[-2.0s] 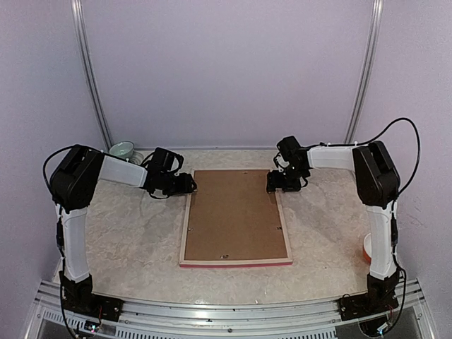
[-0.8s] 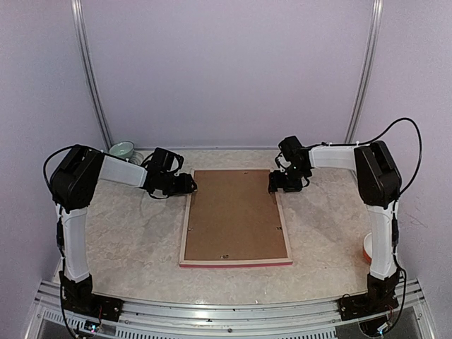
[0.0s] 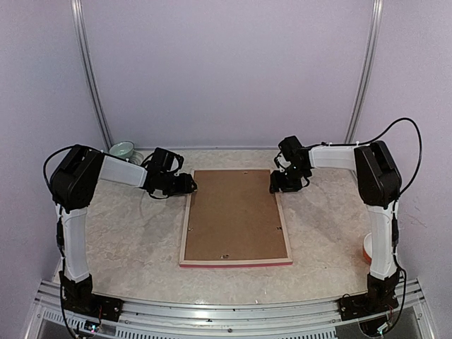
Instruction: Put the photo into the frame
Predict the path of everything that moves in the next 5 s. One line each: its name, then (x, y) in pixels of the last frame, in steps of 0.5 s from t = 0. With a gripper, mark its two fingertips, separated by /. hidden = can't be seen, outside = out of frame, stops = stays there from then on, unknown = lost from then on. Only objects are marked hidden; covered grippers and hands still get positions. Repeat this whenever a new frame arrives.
robot's left gripper: (183, 189)/(196, 187) (183, 189)/(196, 187) (183, 189)/(196, 187) (183, 189)/(196, 187) (184, 189)/(196, 187) (184, 190)/(197, 187) (185, 190)/(197, 187) (185, 190)/(197, 187) (185, 190)/(197, 187) (183, 190)/(200, 187) (179, 201)/(200, 197)
robot's right gripper: (272, 191)/(284, 191) (273, 191)/(283, 191) (273, 191)/(281, 191) (270, 189)/(283, 189) (269, 184)/(282, 181) (272, 191)/(283, 187) (274, 190)/(280, 188) (275, 190)/(279, 188) (271, 190)/(282, 187) (268, 185)/(285, 184) (270, 196)/(286, 199)

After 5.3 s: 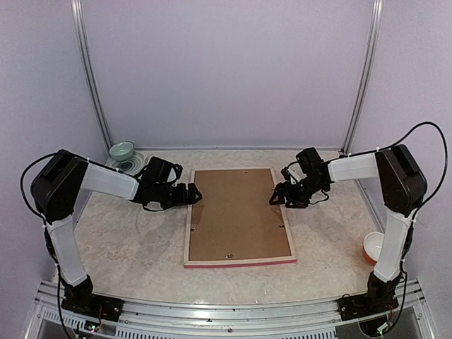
robot's left gripper: (181, 202)/(201, 197) (192, 197)/(213, 193) (199, 186)/(220, 183) (196, 188)/(216, 184) (174, 187)/(196, 180) (172, 233)/(195, 226) (173, 244)/(196, 236) (176, 242)/(200, 235) (170, 230)/(193, 223) (168, 218)/(191, 211) (170, 201)/(192, 194)
robot's right gripper: (270, 203)/(286, 206) (270, 207)/(286, 211) (263, 216)/(283, 219) (267, 207)/(288, 210) (284, 169)/(304, 175) (283, 165)/(300, 173) (278, 166)/(293, 174) (278, 174)/(293, 181) (285, 186)/(301, 194) (287, 200)/(305, 207) (283, 213)/(302, 219)

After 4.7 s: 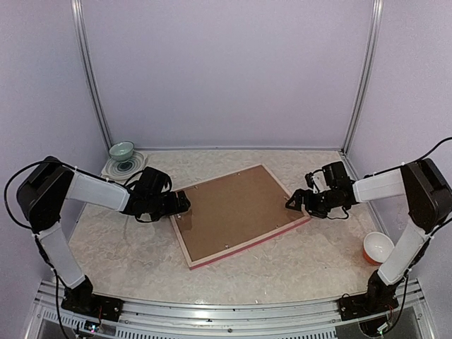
robot's left gripper: (168, 212)/(190, 205) (172, 196)/(193, 190) (173, 196)/(194, 190) (167, 205)/(187, 200) (165, 203)/(180, 199) (166, 201)/(181, 197) stops
robot's right gripper: (285, 205)/(304, 212) (282, 218)/(301, 223) (282, 211)/(302, 215) (285, 195)/(305, 200) (284, 200)/(304, 206) (283, 202)/(303, 207) (283, 203)/(302, 208) (283, 204)/(302, 209) stops

